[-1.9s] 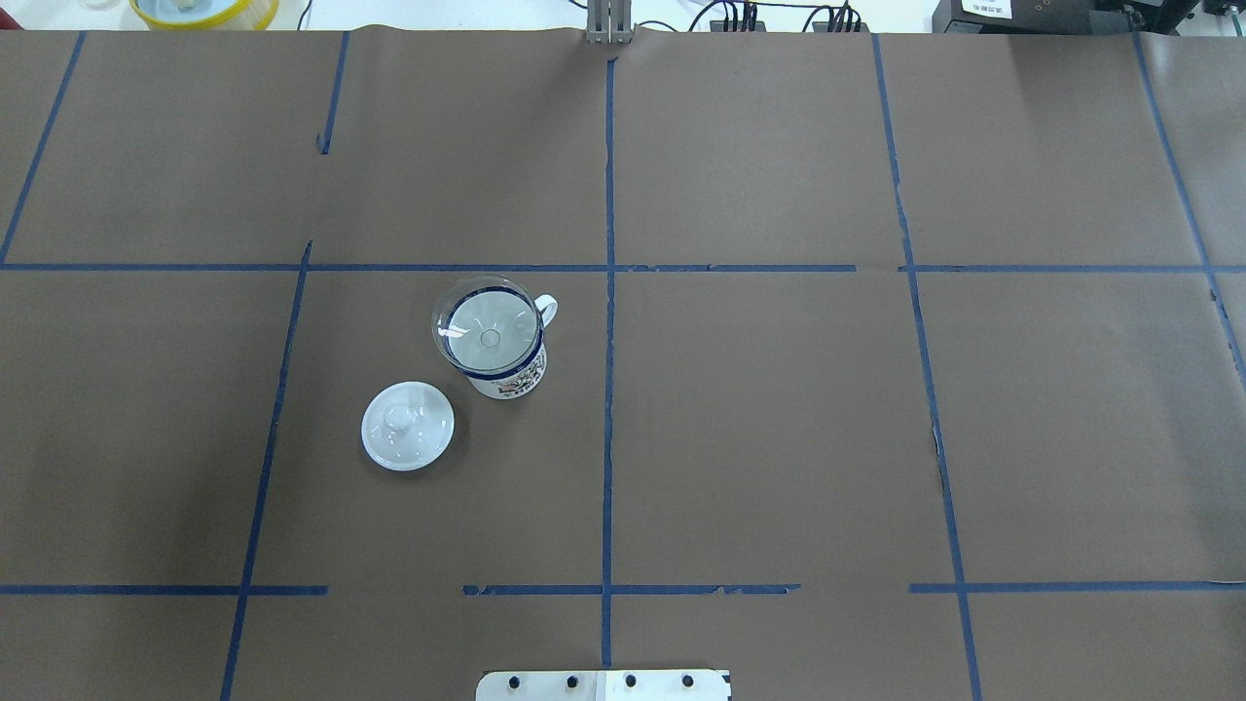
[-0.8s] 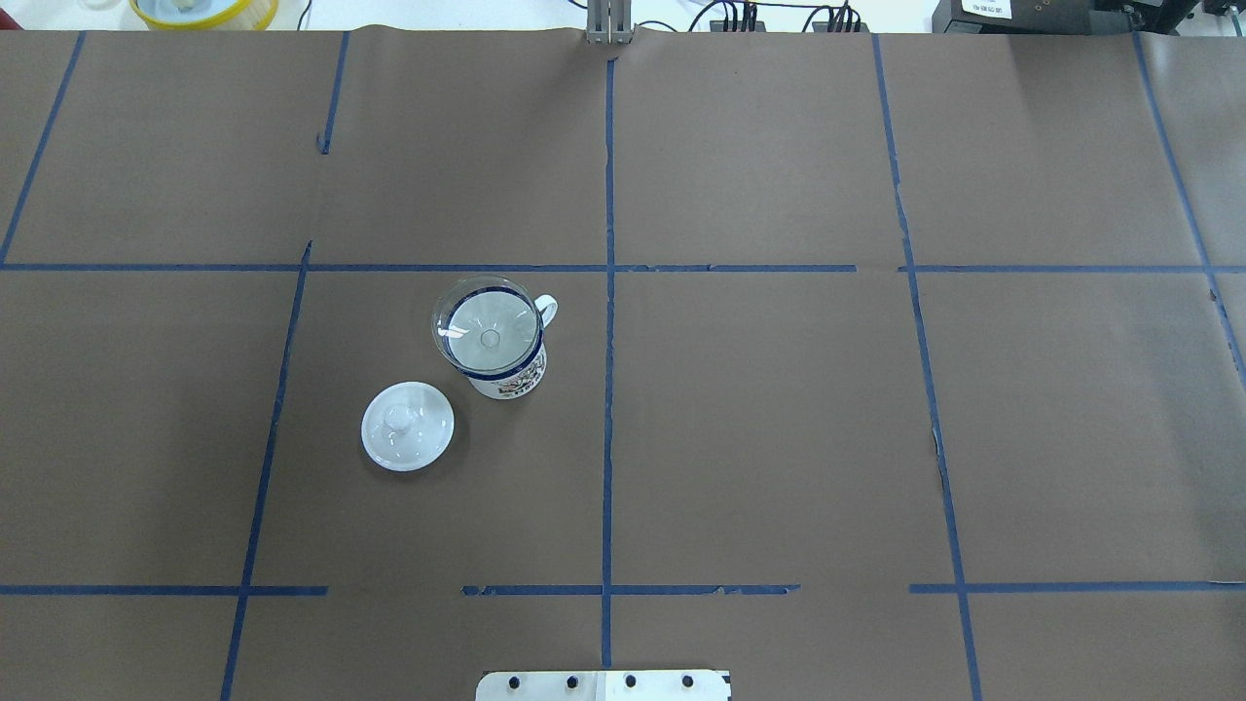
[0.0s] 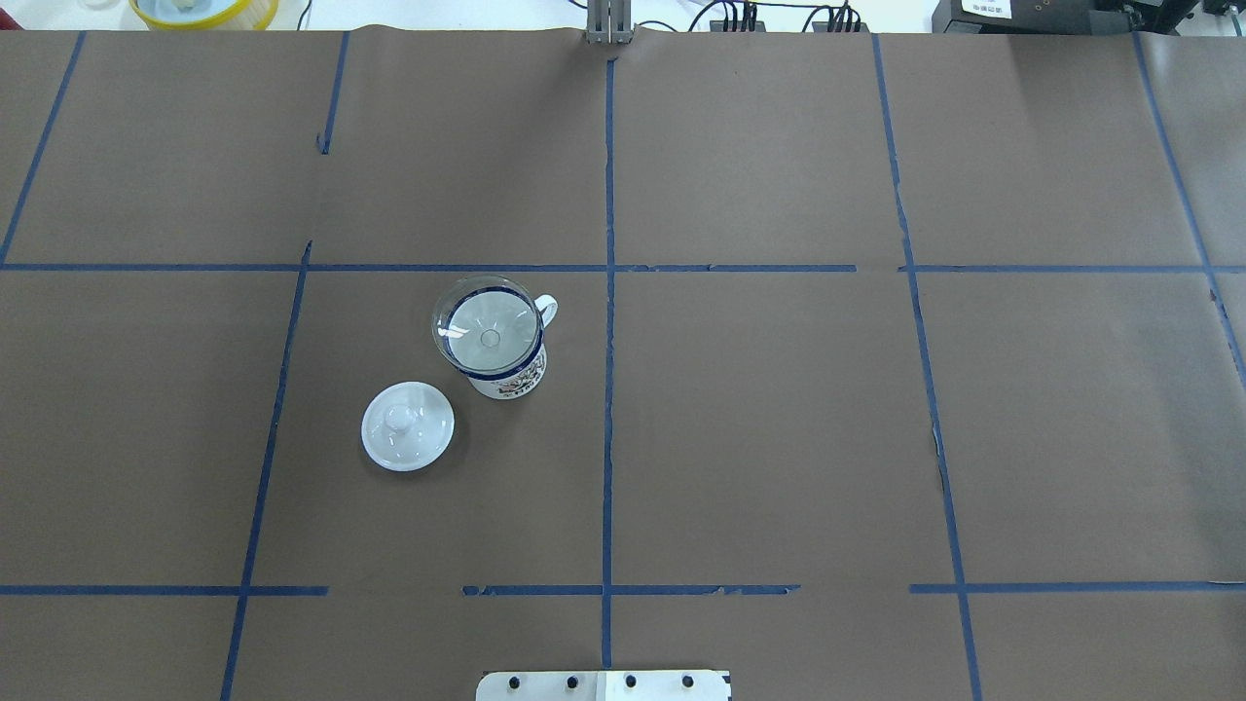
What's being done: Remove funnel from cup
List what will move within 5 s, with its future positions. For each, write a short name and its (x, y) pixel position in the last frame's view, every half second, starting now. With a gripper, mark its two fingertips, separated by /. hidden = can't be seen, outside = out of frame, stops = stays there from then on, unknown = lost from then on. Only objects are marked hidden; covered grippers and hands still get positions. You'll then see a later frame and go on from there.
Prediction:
clear glass funnel: (487, 329) (487, 329) (487, 329) hidden hidden hidden (487, 329) (487, 329) (485, 318) (465, 230) (413, 74)
robot's left gripper: outside (257, 105)/(344, 88) (452, 212)/(532, 187) (495, 279)/(567, 259) (502, 294)/(563, 277) (518, 308)/(552, 299) (519, 314)/(536, 309) (522, 314)/(529, 312) (524, 311)/(528, 311) (513, 221)/(517, 219) (457, 21)/(460, 19)

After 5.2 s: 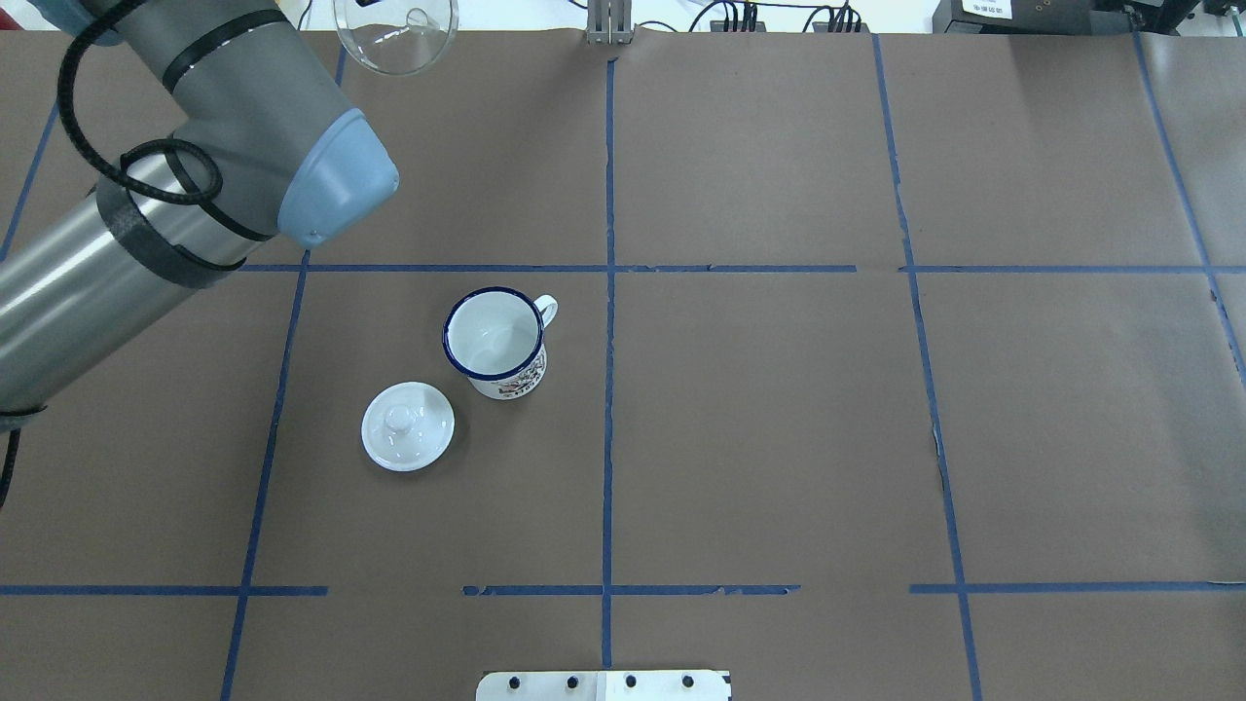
clear glass funnel: (395, 21) (374, 26) (382, 78) (400, 120) stops
robot's left gripper: outside outside (402, 50)/(403, 48) (409, 79)/(410, 76) (404, 92)/(411, 73) (387, 95)/(428, 36) (300, 144)/(380, 113) (322, 285)/(407, 274) (362, 365)/(435, 361) (362, 377)/(431, 374) (367, 399)/(435, 398)

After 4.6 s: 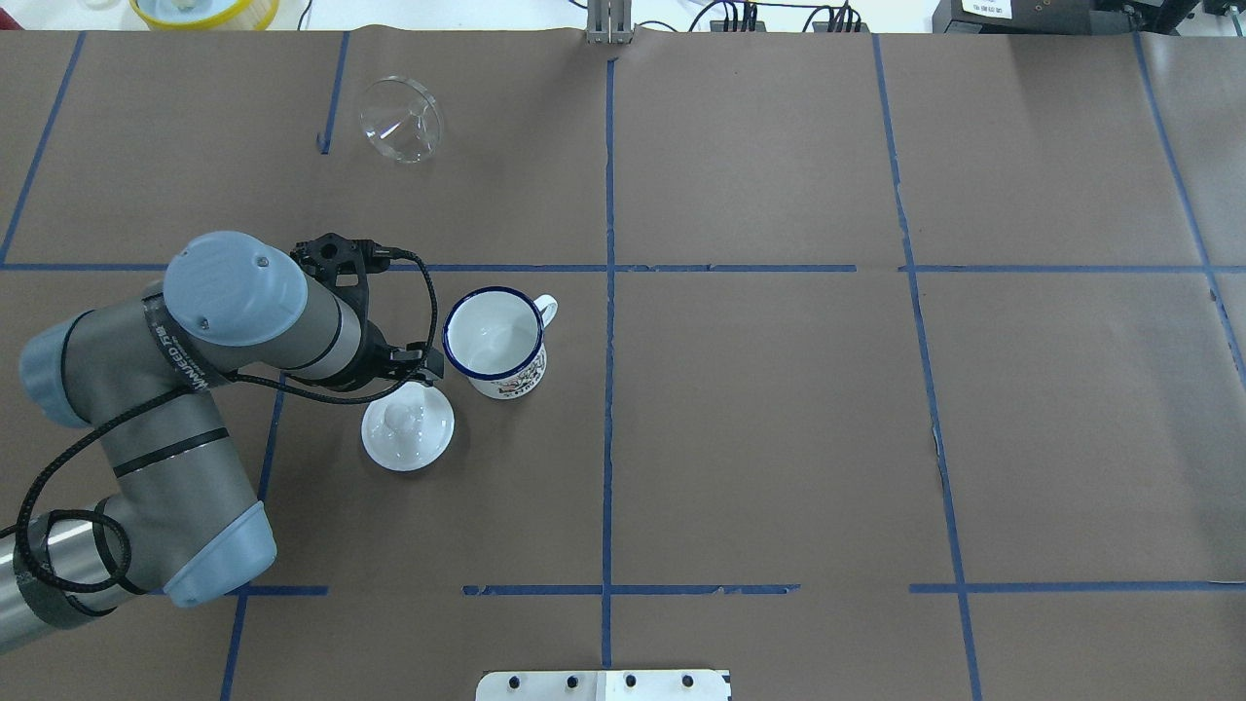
white lid with knob: (407, 426) (407, 426) (407, 426) (407, 426) (408, 426) (408, 426) (405, 415) (413, 382) (453, 333) (478, 316) (485, 318)
robot's left gripper: (361, 380)/(429, 378) (369, 405)/(437, 404) (377, 420)/(439, 420) (378, 422)/(434, 420) (377, 423)/(431, 420) (388, 423)/(421, 421) (388, 418)/(417, 417) (386, 380)/(419, 376) (432, 322)/(466, 317) (465, 303)/(496, 297) (468, 304)/(499, 299)

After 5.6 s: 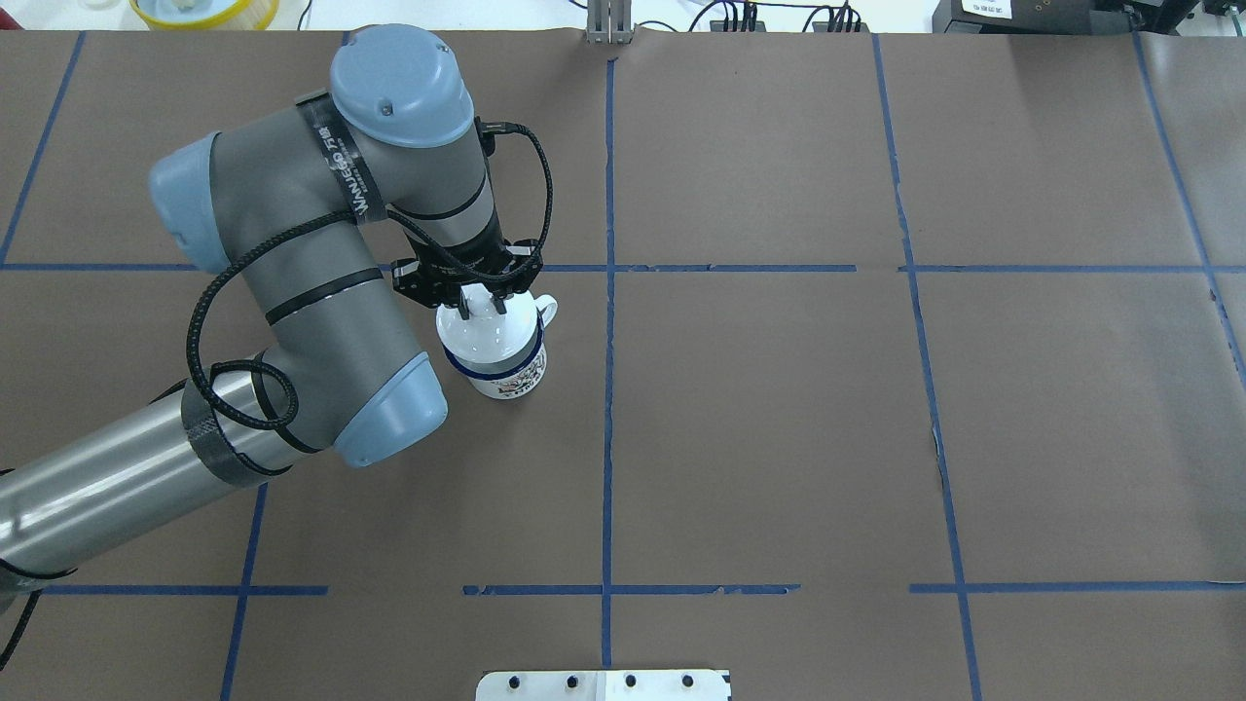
robot's left gripper: (470, 311)/(500, 306) (471, 317)/(502, 313) (475, 327)/(506, 323) (474, 328)/(505, 324) (453, 326)/(522, 315) (392, 266)/(480, 255) (141, 129)/(232, 146) outside outside outside outside

